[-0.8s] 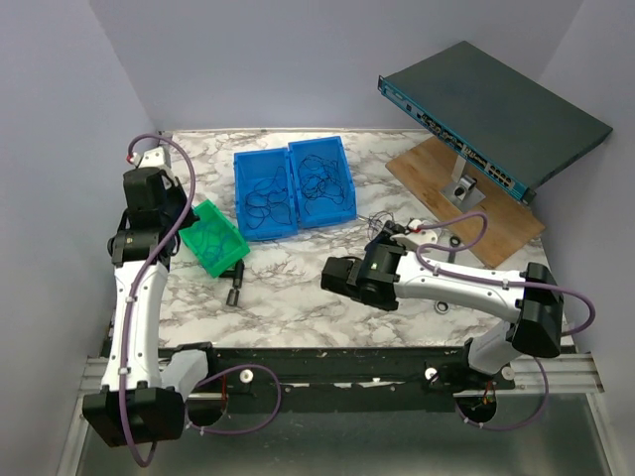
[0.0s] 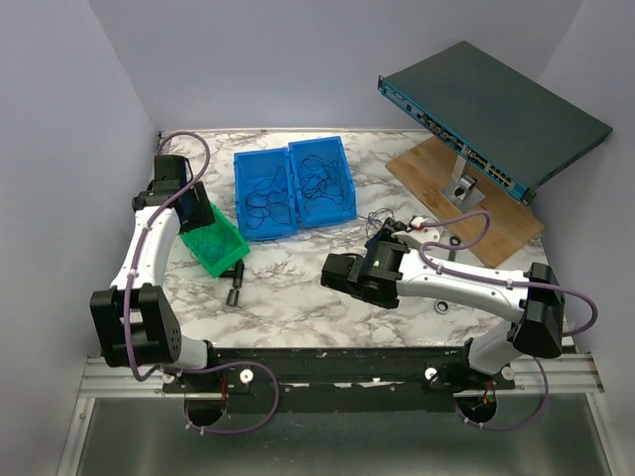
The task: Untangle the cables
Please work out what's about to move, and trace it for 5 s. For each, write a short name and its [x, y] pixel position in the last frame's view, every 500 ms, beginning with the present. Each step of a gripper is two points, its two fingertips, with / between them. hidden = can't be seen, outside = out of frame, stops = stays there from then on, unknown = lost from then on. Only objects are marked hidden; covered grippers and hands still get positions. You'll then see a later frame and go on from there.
thin black cable: [378, 220] [364, 214] [350, 208] [335, 202] [314, 190] [269, 182] [264, 201] stops
robot's left gripper: [184, 229]/[208, 222] [201, 222]/[227, 215] [213, 236]/[239, 231] [221, 239]/[246, 235] [213, 238]/[240, 234] [200, 240]/[230, 238] [199, 245]/[232, 243] [218, 254]/[250, 250] [254, 274]/[282, 274] [239, 265]/[270, 262] [193, 235]/[226, 224]
robot's right gripper: [392, 219]/[393, 219] [368, 211]/[368, 211] [344, 200]/[344, 200] [325, 172]/[325, 172] [300, 154]/[300, 154] [269, 152]/[270, 152] [260, 178]/[276, 173] [319, 185]/[337, 180] [382, 236]/[415, 238] [408, 240]/[442, 249] [443, 223]/[474, 235]

